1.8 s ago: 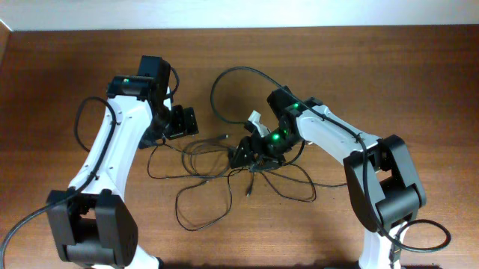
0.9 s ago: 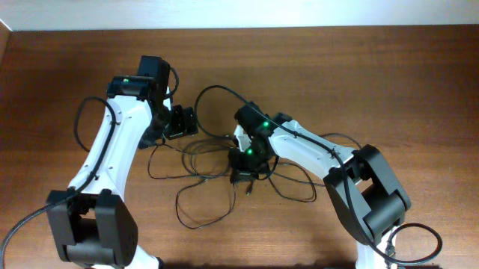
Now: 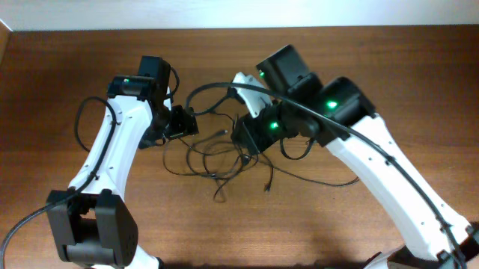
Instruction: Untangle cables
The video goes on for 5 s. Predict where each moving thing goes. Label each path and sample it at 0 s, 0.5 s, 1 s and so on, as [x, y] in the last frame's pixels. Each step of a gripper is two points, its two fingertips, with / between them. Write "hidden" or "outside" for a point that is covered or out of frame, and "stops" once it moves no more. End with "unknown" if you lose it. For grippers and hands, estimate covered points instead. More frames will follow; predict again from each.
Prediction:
thin black cable with small plugs: [232, 161] [234, 82] [328, 88] [423, 128] [424, 145] [421, 147] [425, 147] [429, 147] stops
robot's right gripper: [234, 136]/[234, 136] [244, 49]/[244, 49] [359, 2]/[359, 2] outside [454, 139]/[456, 140] [430, 131]/[460, 157] [339, 146]/[371, 161] [301, 145]/[337, 148] [280, 160]/[315, 159] [280, 150]/[283, 149] [327, 157]/[361, 164]

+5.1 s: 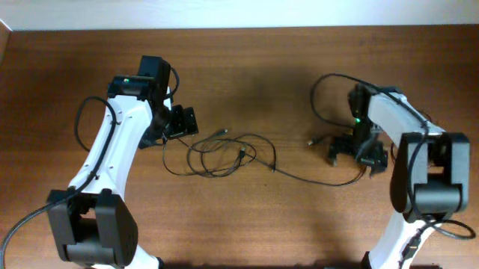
long black cable with silver plug: [269, 161] [253, 158] [237, 155] [237, 156] [237, 157] [237, 157] [237, 157] [237, 157] [241, 156] [244, 152] [223, 130]
thicker black USB cable: [226, 153] [226, 153] [223, 154] [223, 154] [223, 154] [223, 154] [223, 154] [223, 154] [224, 155] [226, 153] [199, 126]
robot's left gripper: [158, 143]/[193, 132] [158, 143]/[193, 133] [158, 143]/[193, 133] [186, 138]/[192, 137] [190, 142]/[205, 138] [190, 135]/[207, 131] [191, 134]/[206, 130] [207, 143]/[208, 143] [200, 166]/[220, 168] [205, 160]/[205, 160] [176, 93]/[176, 93]
robot's right gripper: [334, 165]/[368, 174] [299, 153]/[329, 161] [270, 142]/[294, 148] [270, 145]/[294, 150] [271, 153]/[295, 160] stops

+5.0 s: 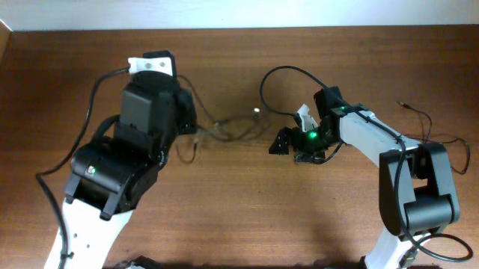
long black cable with silver plug: [223, 130] [213, 152] [210, 152] [210, 153] [213, 164] [253, 143] [286, 131] [283, 139] [278, 148] [275, 150] [274, 151]
thicker black USB cable: [199, 126] [202, 146] [202, 148] [201, 149] [201, 155] [196, 140] [184, 145] [187, 148] [191, 152] [203, 148] [207, 147]
robot's left gripper: [176, 93]/[176, 93] [186, 112]/[186, 112] [194, 126]/[194, 126] [192, 134]/[192, 134] [182, 133]/[182, 133] [156, 141]/[156, 141] [135, 148]/[135, 148] [110, 166]/[110, 166] [138, 152]/[138, 152] [176, 175]/[176, 175] [166, 151]/[200, 146]
robot's right gripper: [271, 153]/[295, 160] [263, 172]/[275, 187] [238, 161]/[244, 170] [209, 143]/[216, 155] [209, 155]/[209, 155] [273, 129]/[273, 129] [342, 98]/[343, 98] [360, 97]/[361, 97] [294, 130]/[294, 130] [289, 129]/[290, 129] [288, 125]/[291, 125]

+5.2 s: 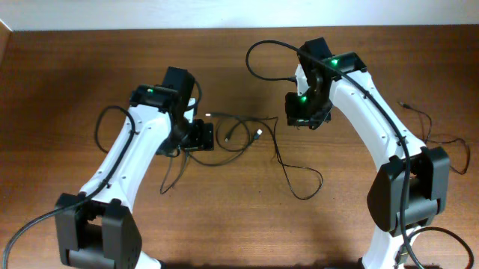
long black cable with silver plug: [274, 151] [274, 151] [271, 152] [262, 157] [249, 166] [244, 167] stops
thicker black USB cable: [207, 146] [213, 148] [215, 149] [192, 135] [188, 139] [197, 148] [202, 153] [207, 154] [207, 147] [198, 138] [164, 138]
robot's left gripper: [176, 150]/[210, 147] [210, 157]/[234, 155] [223, 162]/[223, 162] [184, 110]/[184, 110] [186, 113]/[186, 113] [194, 126]/[194, 126] [209, 132]/[209, 132] [216, 135]/[216, 135] [219, 125]/[219, 125] [176, 105]/[176, 105] [120, 149]/[120, 149]
robot's right gripper: [289, 122]/[294, 122] [290, 121]/[296, 122] [297, 123]/[307, 124] [287, 134]/[320, 138] [242, 181]/[274, 178] [237, 185]/[269, 180] [252, 189]/[285, 185] [264, 176]/[300, 172] [283, 185]/[321, 181] [316, 162]/[355, 169] [317, 165]/[356, 171]

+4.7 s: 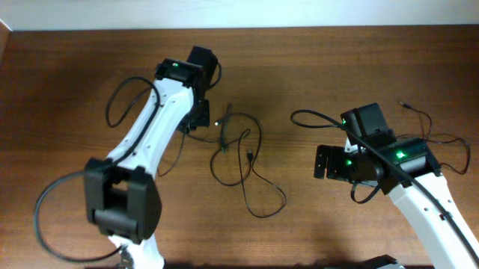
long black cable with silver plug: [245, 164] [244, 164] [244, 164] [244, 164] [244, 164] [245, 164] [246, 164] [247, 164] [276, 150] [326, 140] [375, 129]
thicker black USB cable: [197, 137] [135, 138] [161, 141] [169, 144] stops
robot's left gripper: [184, 126]/[184, 126] [89, 164]/[89, 164] [147, 133]/[154, 132] [149, 137]/[180, 133] [162, 128]/[180, 127] [155, 123]/[186, 120] [168, 135]/[200, 134] [164, 111]/[198, 111] stops
robot's right gripper: [317, 164]/[356, 171] [317, 165]/[356, 171] [314, 168]/[352, 174] [307, 169]/[344, 173] [307, 169]/[344, 173] [306, 166]/[343, 169] [280, 169]/[314, 171] [242, 182]/[263, 174] [262, 113]/[262, 113] [416, 64]/[416, 64] [376, 87]/[412, 98]

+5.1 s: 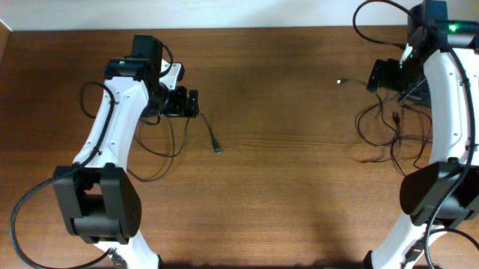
thicker black USB cable: [166, 143] [166, 143] [166, 143] [166, 143] [166, 143] [166, 143] [183, 149] [285, 149] [322, 149] stops
robot's left gripper: [164, 111]/[198, 112] [164, 111]/[198, 112] [164, 111]/[198, 111] [124, 88]/[159, 81] [64, 118]/[96, 97] stops
robot's right gripper: [373, 90]/[412, 102] [344, 105]/[381, 117] [261, 142]/[294, 143] [216, 157]/[247, 151] [172, 150]/[207, 146] [161, 136]/[194, 139] [191, 151]/[191, 151] [311, 145]/[311, 145] [318, 140]/[355, 142] [318, 139]/[355, 140] [330, 120]/[372, 125]

